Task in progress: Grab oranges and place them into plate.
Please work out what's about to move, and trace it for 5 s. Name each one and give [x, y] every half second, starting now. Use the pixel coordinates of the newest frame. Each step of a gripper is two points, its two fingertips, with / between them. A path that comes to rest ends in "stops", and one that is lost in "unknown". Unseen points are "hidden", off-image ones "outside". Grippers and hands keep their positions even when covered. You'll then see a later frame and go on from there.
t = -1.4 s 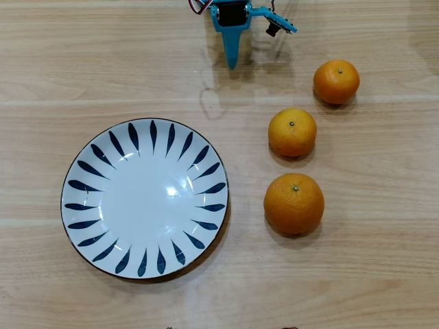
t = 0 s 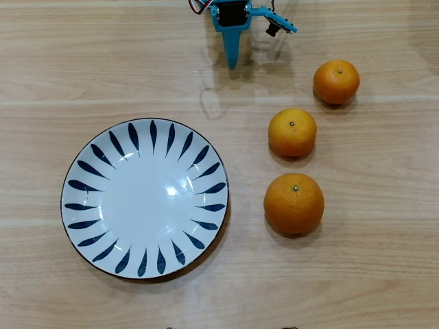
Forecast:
gripper: [233, 70]/[233, 70] [233, 70]/[233, 70] [233, 70]/[233, 70] [246, 63]/[246, 63] [283, 66]/[284, 66] [296, 96]/[296, 96] [308, 106]/[306, 107] [318, 105]/[283, 112] [318, 112]/[283, 118] [318, 111]/[272, 119] [316, 124]/[288, 129]

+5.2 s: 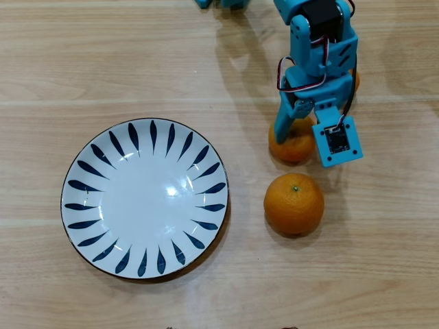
medium yellowish orange: [292, 138] [292, 136] [292, 134] [292, 132] [292, 132] [295, 132] [268, 125] [178, 140] [152, 164] [121, 177] [100, 176]
gripper: [317, 133]/[292, 137] [317, 133]/[283, 138] [312, 116]/[272, 121] [310, 131]/[272, 135] [310, 131]/[273, 135] [310, 132]/[281, 135] [289, 124]/[255, 130] [188, 155]/[151, 157] [178, 169]/[138, 171] [178, 169]/[129, 172] [248, 148]/[227, 153]

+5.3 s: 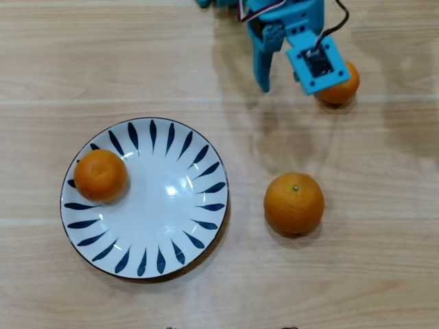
small orange: [336, 82] [336, 82] [336, 82] [336, 82] [337, 82] [341, 83] [344, 84] [298, 95] [219, 114] [141, 132] [154, 191]
gripper: [296, 82]/[276, 87] [351, 8]/[333, 16] [356, 25]/[310, 45] [367, 42]/[321, 64] [360, 65]/[319, 85] [356, 77]/[316, 94] [354, 80]/[329, 91] [336, 90]/[309, 104] [229, 126]/[193, 129] [163, 145]/[128, 142] [175, 141]/[103, 136]

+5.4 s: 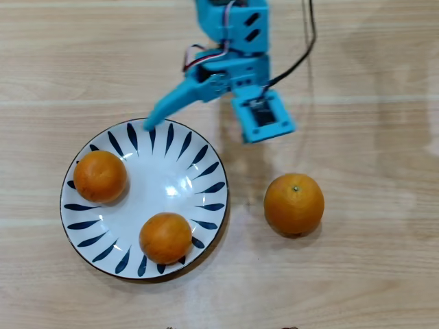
large orange: [294, 204] [294, 204] [294, 204] [294, 204] [294, 204] [294, 204] [294, 204] [294, 204] [295, 205] [299, 207] [285, 189]
gripper: [241, 140]/[171, 151] [320, 128]/[288, 138] [310, 198]/[277, 205] [329, 184]/[248, 197] [331, 180]/[252, 192] [333, 190]/[256, 204] [335, 202]/[260, 217] [330, 200]/[256, 214] [329, 202]/[264, 216] [327, 210]/[291, 217] [325, 204]/[286, 214]

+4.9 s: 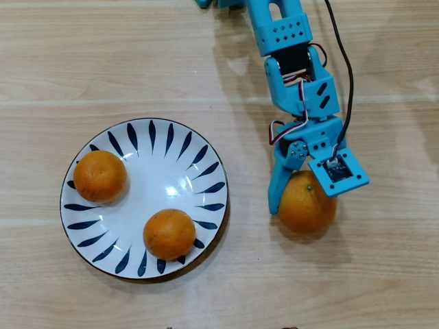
large orange: [306, 202] [207, 146] [150, 131] [157, 147] stops
gripper: [331, 208]/[295, 217] [227, 146]/[189, 148] [172, 133]/[134, 131] [191, 138]/[125, 139] [210, 91]/[147, 104] [230, 46]/[177, 59] [240, 18]/[201, 27] [240, 11]/[207, 21] [248, 41]/[225, 67] [249, 48]/[218, 76] [249, 50]/[225, 69]

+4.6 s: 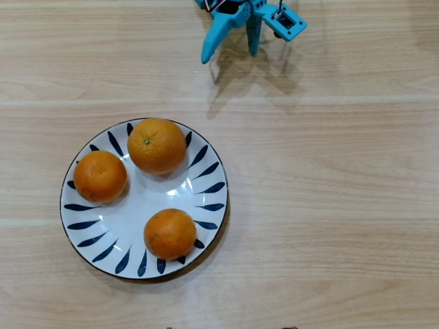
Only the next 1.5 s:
gripper: [249, 48]/[215, 74] [249, 51]/[236, 62] [241, 54]/[241, 54] [238, 54]/[238, 54]

